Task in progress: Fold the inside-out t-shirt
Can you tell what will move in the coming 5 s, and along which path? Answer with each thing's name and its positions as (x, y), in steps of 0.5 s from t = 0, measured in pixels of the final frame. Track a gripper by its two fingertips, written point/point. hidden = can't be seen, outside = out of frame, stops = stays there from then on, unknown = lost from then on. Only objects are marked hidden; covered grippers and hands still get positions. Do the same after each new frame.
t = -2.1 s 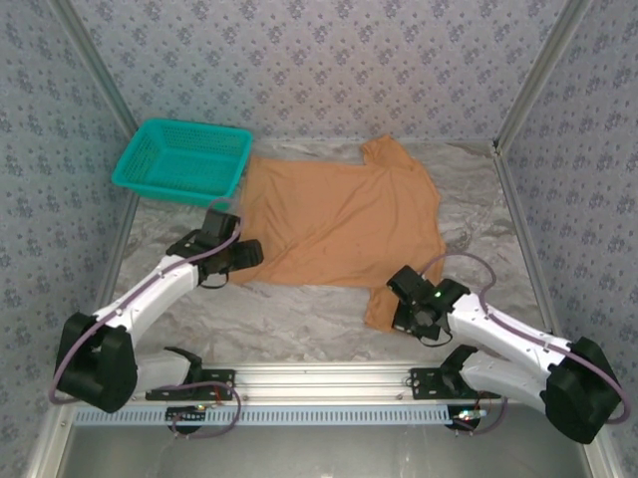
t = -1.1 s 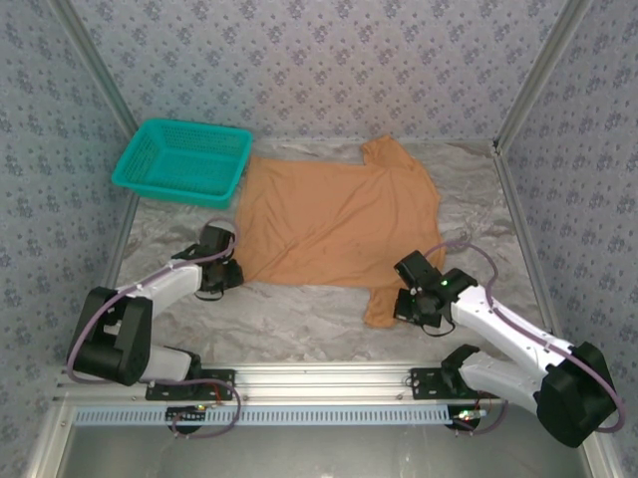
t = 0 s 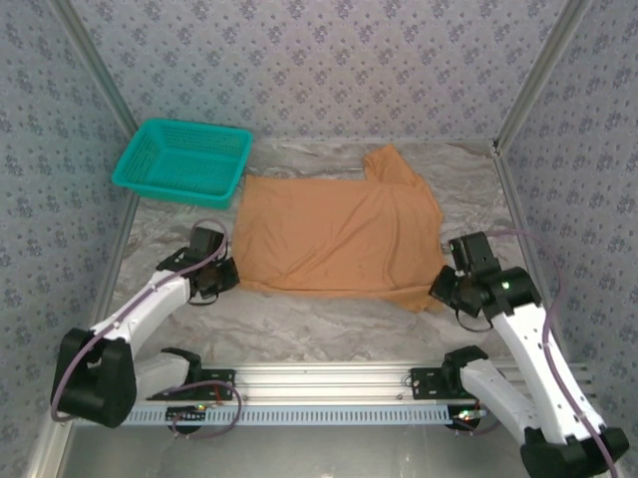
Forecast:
orange t-shirt: (345, 234) (344, 228) (344, 224) stops
robot's left gripper: (230, 280)/(230, 280) (238, 249)/(238, 249) (236, 244)/(236, 244) (235, 241)/(235, 241) (238, 236)/(238, 236) (237, 241)/(240, 240) (223, 235)/(241, 228) (241, 242)/(259, 235) (241, 243)/(259, 236) (237, 244)/(256, 237) (245, 246)/(265, 240)
robot's right gripper: (441, 292)/(442, 293) (433, 239)/(434, 240) (426, 217)/(427, 217) (422, 210)/(422, 211) (421, 203)/(422, 204) (414, 203)/(417, 204) (408, 198)/(417, 203) (399, 231)/(408, 237) (395, 219)/(397, 221) (371, 189)/(380, 194) (405, 241)/(416, 247)

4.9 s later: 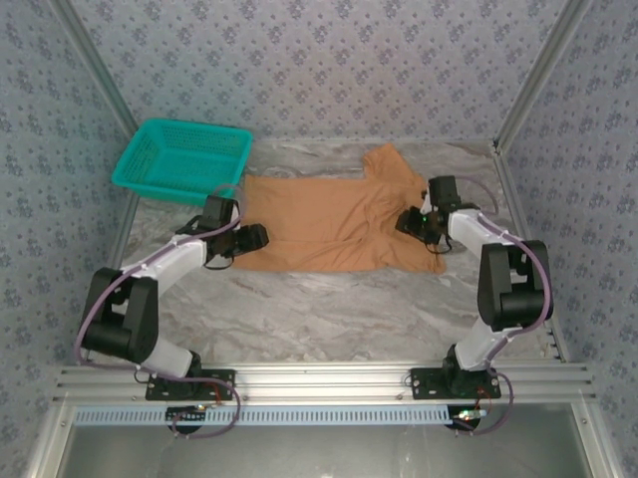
orange t-shirt: (343, 220) (349, 228) (352, 232) (352, 231) (353, 232) (354, 233) (358, 259) stops
robot's left gripper: (244, 245)/(263, 238) (241, 258)/(261, 252) (241, 262)/(262, 256) (252, 258)/(270, 251) (245, 246)/(265, 239) (255, 261)/(274, 255) (246, 287)/(265, 281) (245, 216)/(267, 210) stops
robot's right gripper: (400, 226)/(411, 232) (422, 252)/(433, 259) (420, 248)/(433, 253) (418, 249)/(431, 254) (417, 241)/(432, 247) (414, 243)/(428, 249) (421, 273)/(436, 279) (407, 185)/(424, 192) (402, 171)/(419, 177) (395, 172)/(410, 176) (404, 175)/(407, 176)

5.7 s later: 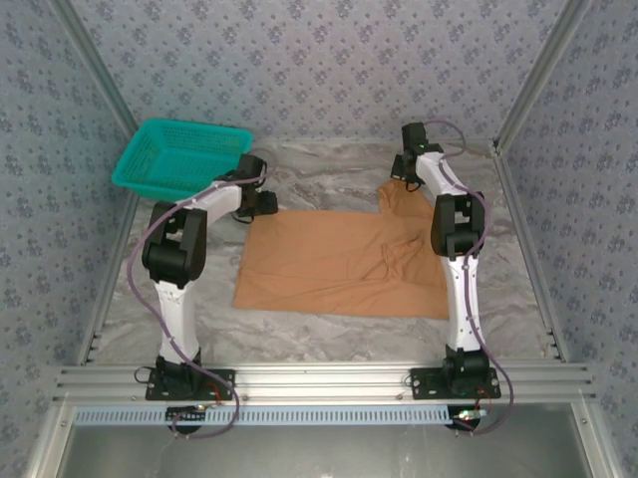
orange t-shirt: (358, 260) (358, 260) (358, 261) (355, 272) (354, 276) stops
robot's left gripper: (253, 210)/(271, 208) (260, 208)/(265, 207) (262, 205)/(262, 205) (253, 225)/(253, 225) (258, 228)/(258, 228) (254, 254)/(255, 254) (253, 263)/(254, 263) (240, 255)/(259, 253) (262, 250)/(282, 248) (271, 254)/(290, 252) (270, 254)/(289, 253)
robot's right gripper: (405, 176)/(406, 176) (405, 177)/(406, 177) (422, 173)/(422, 173) (439, 234)/(440, 234) (449, 241)/(449, 241) (450, 267)/(451, 267) (449, 277)/(450, 277) (439, 268)/(456, 273) (401, 259)/(419, 263) (401, 271)/(408, 273) (402, 281)/(405, 281)

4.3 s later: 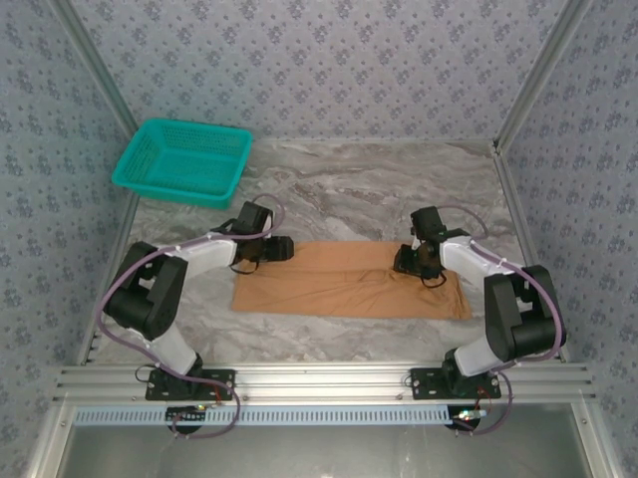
robot's left gripper: (270, 252)/(289, 250) (270, 254)/(289, 253) (269, 255)/(289, 253) (265, 258)/(284, 256) (265, 257)/(284, 256) (264, 257)/(284, 257) (263, 258)/(283, 257) (258, 244)/(280, 243) (250, 260)/(270, 258) (229, 274)/(245, 272) (220, 275)/(233, 272)
robot's right gripper: (399, 267)/(412, 270) (402, 275)/(405, 276) (391, 299)/(401, 301) (397, 268)/(410, 272) (389, 286)/(399, 288) (372, 299)/(382, 300) (384, 275)/(396, 277) (387, 284)/(399, 286) (406, 268)/(417, 274) (410, 274)/(419, 279) (412, 273)/(421, 278)

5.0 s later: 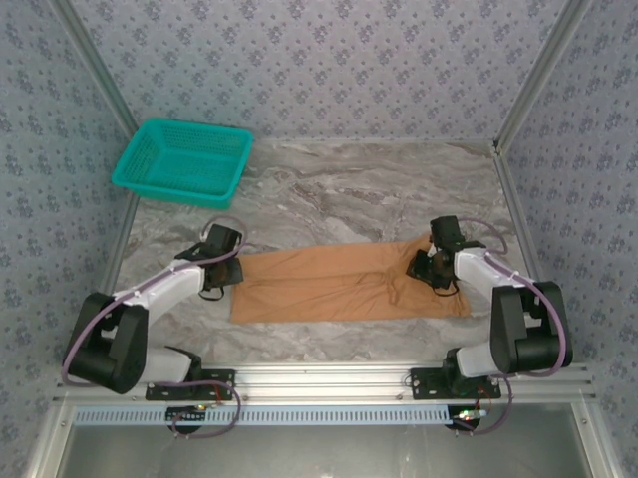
orange t-shirt: (352, 282) (352, 281) (352, 280) (352, 279) (351, 279) (345, 278) (336, 276) (327, 274) stops
robot's left gripper: (220, 275)/(233, 272) (260, 267)/(277, 265) (261, 274)/(278, 272) (258, 267)/(276, 265) (264, 262)/(282, 259) (244, 261)/(261, 255) (240, 254)/(257, 247) stops
robot's right gripper: (412, 273)/(421, 278) (416, 262)/(428, 267) (413, 267)/(425, 272) (413, 260)/(426, 265) (433, 250)/(462, 263) (425, 251)/(457, 264) (401, 259)/(433, 266) (399, 266)/(423, 268) (400, 267)/(424, 269) (403, 267)/(424, 268) (409, 266)/(416, 266)

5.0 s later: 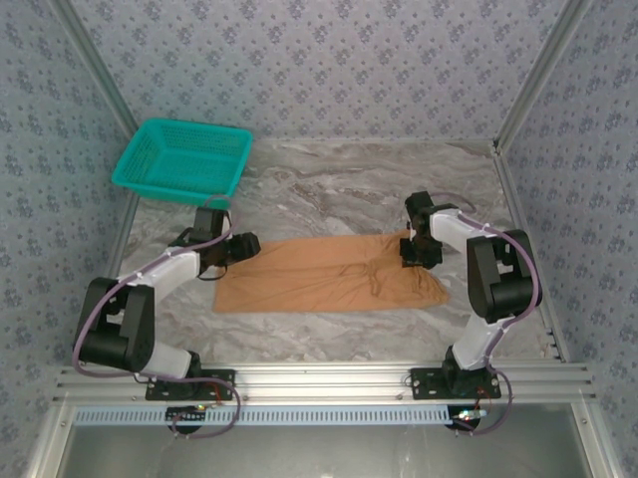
orange t-shirt: (331, 274) (344, 274) (346, 275) (347, 275) (349, 276) (347, 274) (340, 275) (335, 275) stops
robot's left gripper: (239, 252)/(256, 246) (240, 257)/(257, 251) (284, 276)/(300, 275) (284, 271)/(302, 269) (270, 270)/(287, 267) (271, 270)/(286, 267) (271, 270)/(286, 267) (271, 270)/(285, 268) (271, 270)/(285, 268) (268, 270)/(285, 266) (267, 257)/(287, 251)
robot's right gripper: (409, 266)/(417, 266) (427, 266)/(428, 266) (457, 236)/(458, 236) (425, 230)/(426, 229) (365, 245)/(365, 245) (354, 249)/(355, 249) (342, 250)/(342, 250) (335, 249)/(336, 249) (326, 253)/(327, 253) (305, 272)/(315, 268) (334, 279)/(353, 275)

